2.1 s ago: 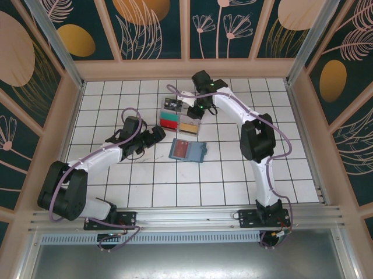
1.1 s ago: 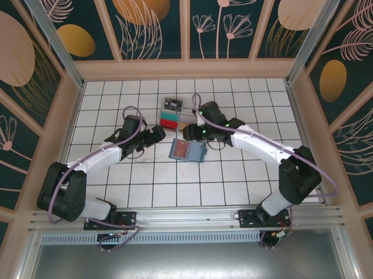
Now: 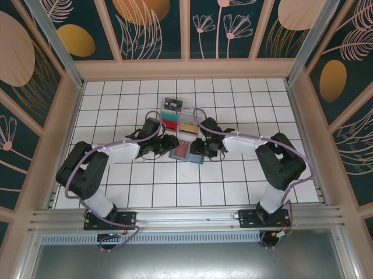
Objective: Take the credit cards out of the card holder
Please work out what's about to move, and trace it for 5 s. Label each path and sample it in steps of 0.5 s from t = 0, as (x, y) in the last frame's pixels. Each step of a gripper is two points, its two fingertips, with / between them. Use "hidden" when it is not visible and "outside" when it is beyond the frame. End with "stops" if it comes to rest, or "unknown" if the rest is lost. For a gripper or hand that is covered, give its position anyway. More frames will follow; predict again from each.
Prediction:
red card with black stripe: (181, 149) (181, 148) (181, 148) (182, 148) (187, 146) (191, 149) stops
robot's left gripper: (172, 148)/(178, 144) (173, 149)/(179, 146) (175, 149)/(180, 147) (178, 147)/(183, 145) (188, 146)/(192, 144) (185, 148)/(189, 146) (185, 150)/(188, 148) (185, 150)/(189, 148) (183, 150)/(187, 148) (186, 151)/(190, 150) (187, 150)/(188, 149)
robot's right gripper: (193, 152)/(201, 153) (193, 151)/(201, 153) (193, 151)/(201, 153) (193, 151)/(200, 152) (201, 139)/(208, 141) (197, 142)/(202, 143) (196, 151)/(200, 152) stops

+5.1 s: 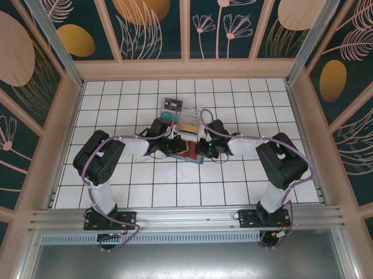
red card with black stripe: (192, 150) (187, 148) (180, 141) (175, 127) (174, 107) (173, 104) (171, 105) (171, 105) (163, 105) (161, 113) (165, 118)
robot's left gripper: (187, 149)/(188, 149) (184, 148)/(184, 148) (176, 140)/(176, 140) (170, 128)/(170, 128) (168, 107)/(168, 107) (168, 106)/(168, 106) (166, 108)/(167, 107) (144, 127)/(152, 114) (129, 140)/(141, 127) (134, 147)/(146, 135) (136, 147)/(148, 134)
robot's right gripper: (196, 152)/(199, 153) (197, 152)/(200, 153) (191, 147)/(197, 148) (188, 122)/(194, 126) (183, 112)/(185, 118) (179, 107)/(179, 111) (178, 109)/(178, 109) (177, 108)/(178, 108) (167, 107)/(168, 107) (167, 114)/(167, 114) (170, 118)/(170, 118)

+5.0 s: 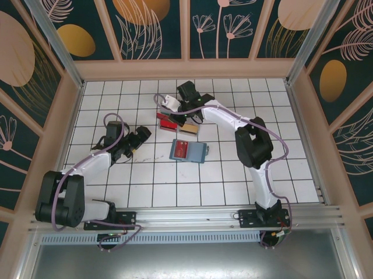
robot's left gripper: (137, 147)/(148, 134) (138, 146)/(150, 134) (138, 146)/(150, 134) (139, 147)/(151, 135) (138, 146)/(150, 134) (144, 140)/(157, 130) (154, 142)/(165, 135) (165, 142)/(171, 139) (174, 143)/(177, 141) (174, 146)/(176, 145) (174, 147)/(175, 146)
robot's right gripper: (170, 118)/(170, 118) (173, 123)/(173, 123) (173, 124)/(173, 124) (173, 125)/(175, 122) (173, 117)/(177, 112) (187, 138)/(193, 139) (186, 141)/(190, 143) (186, 145)/(188, 146) stops

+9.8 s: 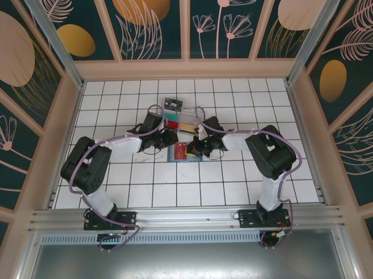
red VIP card: (180, 151) (181, 151) (183, 151) (186, 150) (189, 150) (192, 137) (186, 119) (185, 117) (183, 113) (181, 110) (174, 108)
robot's left gripper: (173, 141)/(177, 140) (175, 148)/(177, 147) (175, 149)/(177, 148) (175, 149)/(177, 148) (175, 148)/(178, 146) (173, 135)/(180, 131) (178, 124)/(181, 119) (181, 116)/(181, 116) (180, 111)/(180, 111) (177, 110)/(177, 109) (142, 127)/(155, 116)
robot's right gripper: (186, 153)/(186, 153) (186, 154)/(186, 154) (185, 153)/(187, 154) (185, 153)/(185, 153) (193, 152)/(193, 152) (196, 139)/(196, 139) (191, 122)/(191, 122) (190, 121)/(190, 121) (187, 118)/(187, 120) (186, 116)/(186, 116) (179, 105)/(179, 105)

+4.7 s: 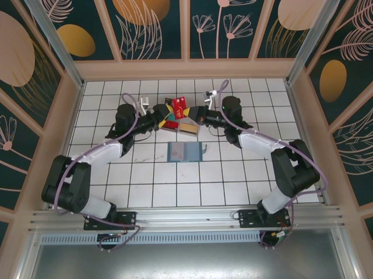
red VIP card: (180, 108) (170, 107) (165, 111) (166, 115) (167, 117) (167, 119) (168, 121) (168, 124) stops
robot's left gripper: (167, 117)/(172, 109) (135, 133)/(149, 122) (133, 143)/(148, 132) (134, 144)/(149, 133) (136, 144)/(150, 134) (137, 145)/(152, 135) (138, 145)/(152, 134) (139, 145)/(153, 135) stops
robot's right gripper: (184, 112)/(184, 112) (173, 108)/(174, 108) (170, 113)/(170, 113) (171, 117)/(172, 117) (171, 118)/(172, 117) (173, 121)/(173, 120) (173, 122)/(174, 120) (173, 123)/(174, 121) (175, 128)/(182, 122) (177, 150)/(189, 148) (183, 153)/(194, 151)

